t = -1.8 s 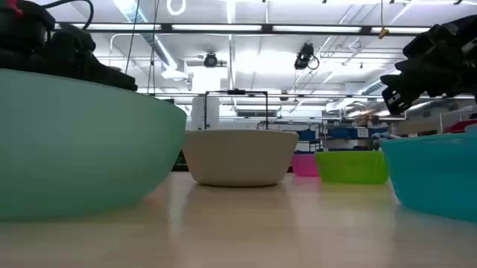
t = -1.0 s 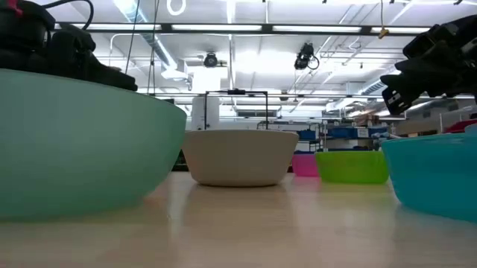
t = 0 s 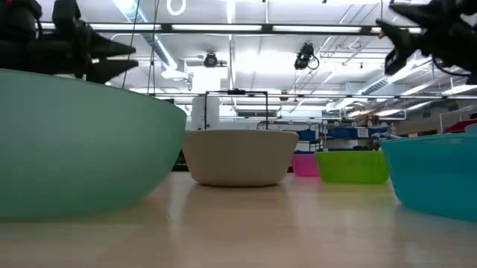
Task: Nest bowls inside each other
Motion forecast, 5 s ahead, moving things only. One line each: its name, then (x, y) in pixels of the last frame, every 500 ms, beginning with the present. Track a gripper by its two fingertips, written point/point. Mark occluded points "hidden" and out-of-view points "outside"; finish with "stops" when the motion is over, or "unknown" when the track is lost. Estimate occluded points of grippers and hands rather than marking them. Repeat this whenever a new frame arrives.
light blue bowl: (474, 147) (474, 147) (474, 147) (474, 147) (474, 147) (474, 147) (474, 147) (474, 147) (474, 147) (472, 136) hidden
translucent teal bowl: (450, 177) (450, 177) (450, 177) (450, 177) (450, 177) (450, 177) (450, 177) (450, 177) (450, 177) (428, 178) (414, 178)
robot's left gripper: (138, 60)/(135, 48) (131, 29)/(127, 14) (132, 30)/(127, 14) (140, 58)/(139, 47) (125, 84)/(119, 75) (123, 93)/(117, 87) (119, 95)/(113, 91) (121, 95)/(114, 91) (123, 95)/(117, 91) stops
robot's right gripper: (391, 4)/(380, 17) outside outside (399, 34)/(396, 46) outside/(476, 75) (476, 103)/(465, 108) outside outside outside outside (414, 35)/(414, 35)

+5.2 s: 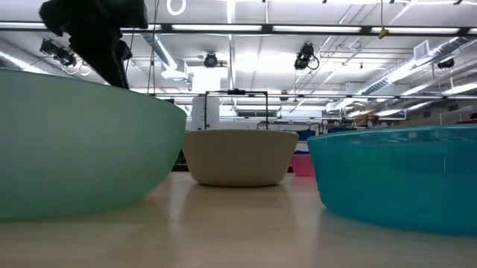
mint green bowl: (69, 144) (69, 144) (69, 144) (82, 144) (106, 145) (110, 144) stops
light blue bowl: hidden (243, 2) (162, 19) (141, 54) (120, 89) (110, 103) stops
robot's left gripper: (129, 92)/(124, 89) outside outside outside outside outside (104, 57)/(97, 43) (60, 65)/(39, 45) (54, 89)/(31, 74) outside outside
robot's right gripper: outside outside (181, 32)/(181, 32) (172, 32)/(174, 41) (172, 29)/(174, 41) (251, 73)/(251, 76) (276, 30)/(276, 36) outside outside (286, 44)/(288, 48) (279, 123)/(286, 127)

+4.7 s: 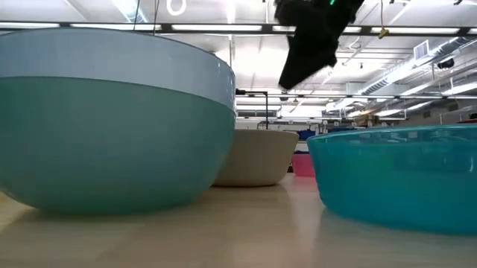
mint green bowl: (110, 144) (110, 144) (110, 144) (110, 144) (110, 144) (121, 145) (139, 147) stops
light blue bowl: (110, 100) (110, 100) (110, 100) (110, 100) (110, 100) (122, 106) (140, 116) stops
beige bowl: (239, 158) (241, 158) (243, 157) (235, 116) (219, 48) (183, 46) (143, 100) (143, 93) stops
robot's left gripper: outside (128, 6)/(132, 3) (123, 33)/(126, 35) (122, 33)/(125, 35) (128, 28)/(132, 30) (127, 19)/(132, 19) (120, 19)/(124, 18) (113, 68)/(108, 72) (100, 119)/(88, 122) (101, 128)/(91, 128) (108, 148)/(98, 149)
robot's right gripper: (280, 87)/(284, 89) (276, 130)/(284, 134) (268, 153)/(277, 155) (268, 135)/(268, 135) (251, 34)/(251, 34) (203, 48)/(204, 49) (206, 32)/(208, 52) outside outside outside outside/(306, 1)

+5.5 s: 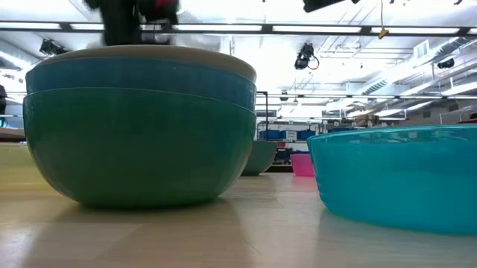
mint green bowl: (139, 147) (139, 147) (139, 147) (140, 147) (137, 147) (122, 145) stops
light blue bowl: (140, 119) (140, 115) (140, 111) (141, 110) (138, 109) (121, 102) (124, 102) stops
beige bowl: (143, 93) (142, 83) (142, 74) (143, 74) (139, 73) (123, 63) (125, 73) (127, 84) stops
orange bowl: hidden hidden (149, 35) (134, 43) (132, 41) (127, 36) (127, 50) (127, 68) stops
robot's left gripper: (145, 110)/(145, 110) outside outside outside outside outside outside outside outside outside outside
robot's right gripper: (304, 3)/(305, 10) (299, 28)/(302, 32) (299, 27)/(302, 32) (289, 32)/(293, 37) (284, 29)/(287, 34) (284, 29)/(288, 34) (284, 29)/(288, 34) (281, 33)/(285, 37) (246, 106)/(250, 108) (230, 127)/(235, 129) (233, 156)/(237, 156)

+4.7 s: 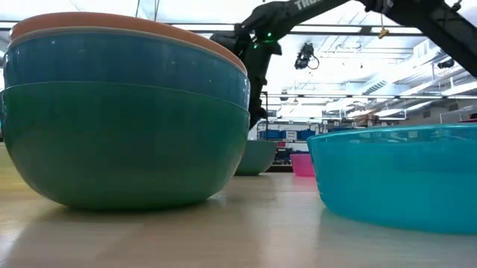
dark green bowl: (244, 157) (247, 156) (213, 25) (183, 15) (127, 36) (134, 58) stops
robot's left gripper: outside outside (124, 15)/(124, 11) (91, 39)/(89, 34) (85, 33)/(81, 27) (29, 36)/(10, 23) outside outside (14, 102)/(13, 102) outside outside
robot's right gripper: (229, 141)/(234, 143) (237, 152)/(237, 152) outside outside outside outside outside outside outside/(340, 4) (342, 46)/(344, 46) (347, 51)/(349, 52)

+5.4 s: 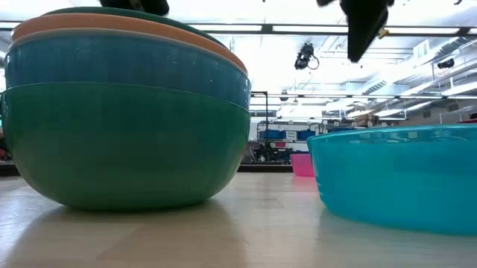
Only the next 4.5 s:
translucent lime green bowl: hidden hidden hidden hidden (243, 22) (206, 24) (148, 31) (148, 31) hidden hidden
robot's left gripper: outside outside outside (139, 21)/(136, 11) (139, 20)/(136, 10) (142, 18)/(139, 8) (143, 16)/(140, 6) (144, 15)/(142, 4) (145, 15)/(143, 4) outside
robot's right gripper: (350, 61)/(353, 64) (341, 139)/(346, 143) (338, 166)/(343, 168) (300, 112)/(300, 112) outside outside outside outside/(212, 1) (204, 43)/(203, 58) (330, 40)/(329, 48)

